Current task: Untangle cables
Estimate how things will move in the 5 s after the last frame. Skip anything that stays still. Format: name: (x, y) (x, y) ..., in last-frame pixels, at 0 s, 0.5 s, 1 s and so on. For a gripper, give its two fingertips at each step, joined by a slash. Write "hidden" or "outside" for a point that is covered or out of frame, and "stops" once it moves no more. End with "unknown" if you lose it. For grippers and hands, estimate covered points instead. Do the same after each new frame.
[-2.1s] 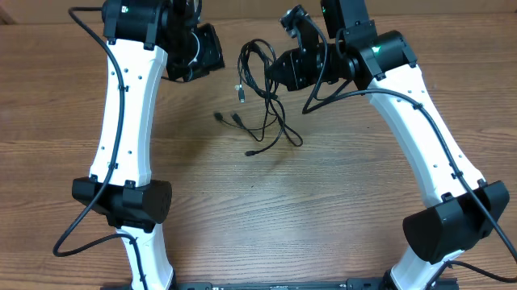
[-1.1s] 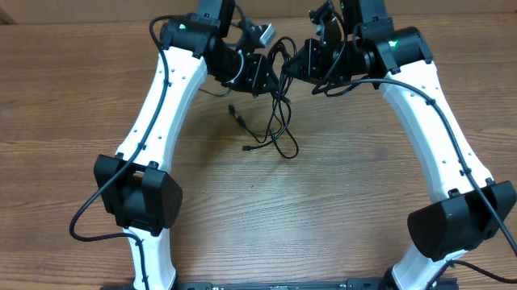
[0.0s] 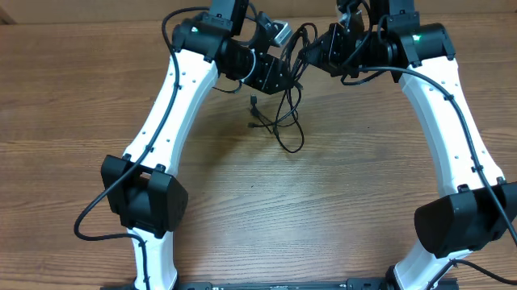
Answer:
thick black cable: (292, 81) (292, 82) (289, 84) (278, 86) (270, 90) (271, 98) (274, 95) (278, 88) (282, 87) stops
thin black cable with silver plug: (284, 97) (286, 98) (281, 96) (262, 94) (252, 103) (262, 112) (271, 109) (285, 103) (295, 104) (289, 100) (285, 101)
thin black USB cable: (285, 103) (286, 105) (280, 101) (260, 99) (248, 108) (260, 118) (270, 114) (281, 108) (291, 108) (285, 105) (281, 107)
robot's left gripper: (283, 80)/(293, 84) (293, 93)/(299, 95) (291, 84)/(292, 84) (236, 61)/(236, 61) (236, 84)/(236, 84) (261, 95)/(261, 95) (272, 82)/(272, 82) (291, 79)/(291, 79) (300, 81)/(300, 81) (289, 74)/(289, 74) (287, 81)/(287, 81)
robot's right gripper: (302, 57)/(302, 57) (302, 58)/(302, 58) (304, 71)/(304, 71) (302, 84)/(302, 84) (301, 72)/(302, 72) (284, 79)/(284, 79) (267, 84)/(268, 84) (265, 75)/(266, 75) (255, 80)/(266, 76) (274, 68)/(291, 63) (320, 55)/(342, 58)

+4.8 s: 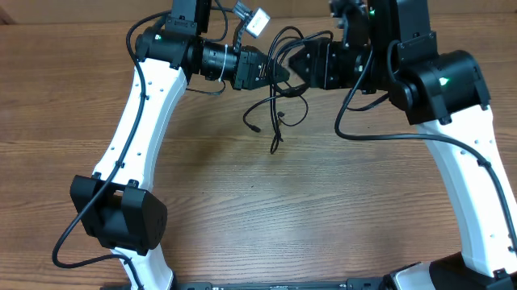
thick black cable: (282, 83) (283, 89) (281, 90) (279, 90) (280, 91) (282, 90) (284, 87) (298, 91) (311, 95) stops
thin black cable with silver plug: (285, 98) (284, 105) (282, 106) (280, 106) (282, 108) (284, 109) (287, 109) (298, 109) (310, 109) stops
thin black USB cable: (281, 104) (280, 112) (278, 113) (276, 113) (279, 114) (281, 114) (282, 113) (295, 112) (309, 112) stops
robot's left gripper: (288, 74)/(288, 74) (286, 84)/(286, 84) (286, 84)/(286, 84) (285, 84)/(285, 84) (288, 87)/(288, 87) (292, 89)/(292, 89) (290, 89)/(290, 89) (268, 89)/(281, 91) (289, 77)/(300, 78) (296, 70)/(307, 71) (294, 76)/(304, 76)
robot's right gripper: (295, 62)/(317, 63) (310, 59)/(330, 63) (286, 67)/(298, 71) (282, 76)/(293, 80) (276, 69)/(287, 72) (275, 66)/(285, 69) (280, 67)/(280, 67) (306, 69)/(306, 69) (307, 76)/(307, 76) stops

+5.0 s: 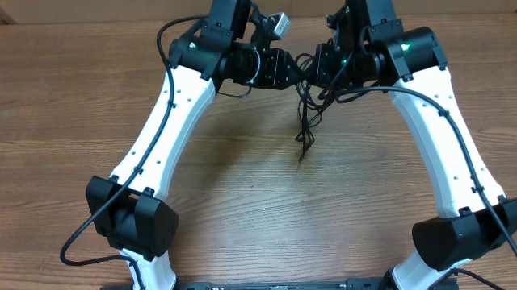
thick black cable: (310, 97) (302, 101) (294, 93) (280, 77) (237, 84) (249, 70) (259, 69) (257, 68) (255, 69) (244, 67) (232, 65)
thin black cable with silver plug: (308, 112) (301, 113) (303, 95) (327, 80) (295, 123) (296, 116) (303, 115) (303, 114) (302, 115) (301, 113) (309, 109)
thin black USB cable: (307, 115) (299, 116) (298, 100) (308, 82) (262, 109) (262, 98) (272, 95) (272, 95) stops
robot's left gripper: (294, 76)/(304, 76) (289, 76)/(302, 75) (285, 83)/(285, 83) (249, 72)/(249, 72) (213, 62)/(214, 62) (244, 39)/(245, 40) (258, 36)/(258, 36) (252, 39)/(252, 39) (256, 44)/(256, 44) (224, 30)/(224, 30) (199, 30)/(200, 30)
robot's right gripper: (306, 77)/(306, 77) (295, 78)/(295, 78) (305, 70)/(305, 70) (425, 22)/(425, 22) (492, 61)/(492, 61) (414, 51)/(434, 60) (316, 70)/(345, 76) (300, 77)/(324, 62) (276, 103)/(285, 72) (305, 86)/(305, 86) (385, 77)/(385, 77)

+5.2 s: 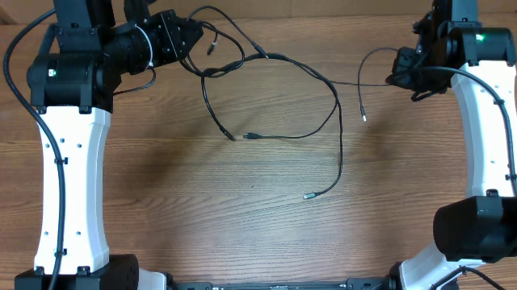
thick black cable: (230, 66) (235, 81) (240, 94) (238, 112) (227, 118) (219, 113) (212, 106) (213, 102) (221, 93) (226, 91) (232, 92)
thin black cable with silver plug: (315, 109) (298, 117) (302, 126) (304, 137) (297, 139) (290, 135) stops
thin black USB cable: (273, 91) (271, 98) (275, 108) (276, 119) (266, 123) (260, 121) (258, 119) stops
robot's left gripper: (200, 31)/(200, 31) (228, 53)/(229, 53) (246, 75)/(246, 75) (253, 91)/(253, 91) (203, 79)/(203, 79) (196, 78)/(197, 77) (186, 72)/(186, 72) (186, 72)/(187, 72) (227, 69)/(227, 69) (230, 55)/(230, 55) (232, 38)/(232, 38)
robot's right gripper: (396, 79)/(396, 79) (325, 80)/(344, 73) (288, 90)/(297, 73) (287, 94)/(293, 75) (292, 90)/(313, 83) (246, 126)/(266, 112) (237, 137)/(251, 126) (236, 131)/(236, 131) (220, 100)/(220, 99) (217, 75)/(217, 75) (212, 74)/(230, 69)

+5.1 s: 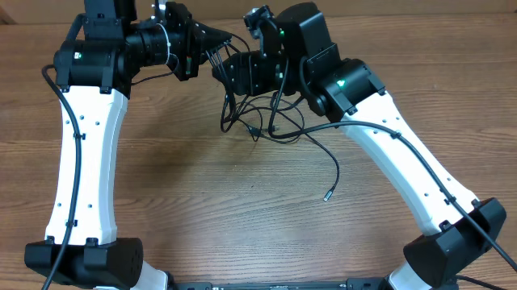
thick black cable: (233, 93) (226, 95) (219, 101) (218, 113) (221, 149) (224, 175) (224, 175) (224, 175) (224, 175) (226, 161) (230, 125)
thin black USB cable: (262, 118) (257, 118) (254, 120) (247, 125) (249, 142) (251, 153) stops
robot's left gripper: (229, 36)/(229, 36) (207, 42)/(207, 42) (197, 44)/(198, 44) (205, 64)/(210, 64) (201, 84)/(224, 90) (211, 115)/(230, 115) (200, 114)/(216, 115) (209, 119)/(225, 122) (212, 138)/(220, 139) (213, 109)/(214, 109) (217, 14)/(217, 14)
robot's right gripper: (218, 73)/(236, 69) (251, 78)/(270, 79) (252, 89)/(273, 87) (284, 90)/(306, 89) (339, 84)/(370, 91) stops

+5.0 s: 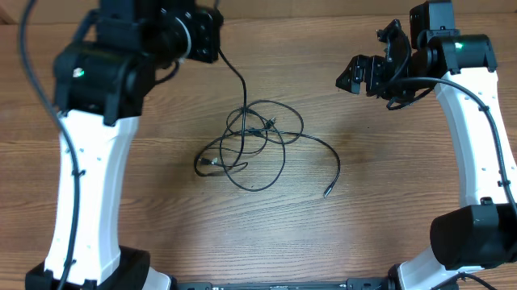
thick black cable: (230, 125) (215, 85) (212, 81) (204, 78) (205, 66) (215, 49) (222, 35) (215, 50) (211, 69) (209, 76) (206, 74)
thin black cable with silver plug: (286, 136) (284, 135) (283, 134) (283, 134) (309, 113) (353, 79) (386, 50) (371, 57) (358, 73) (350, 88) (343, 98)
thin black USB cable: (251, 153) (252, 151) (252, 151) (253, 152) (260, 151) (272, 149) (281, 147) stops
robot's left gripper: (217, 14)/(217, 14) outside outside outside outside outside outside outside outside outside outside
robot's right gripper: (339, 83)/(373, 91) (306, 90)/(325, 88) (248, 117)/(262, 94) (237, 114)/(239, 105) (290, 101)/(290, 101) (435, 36)/(435, 36) outside outside (445, 1)/(445, 1) (420, 24)/(420, 24) (408, 57)/(408, 57)

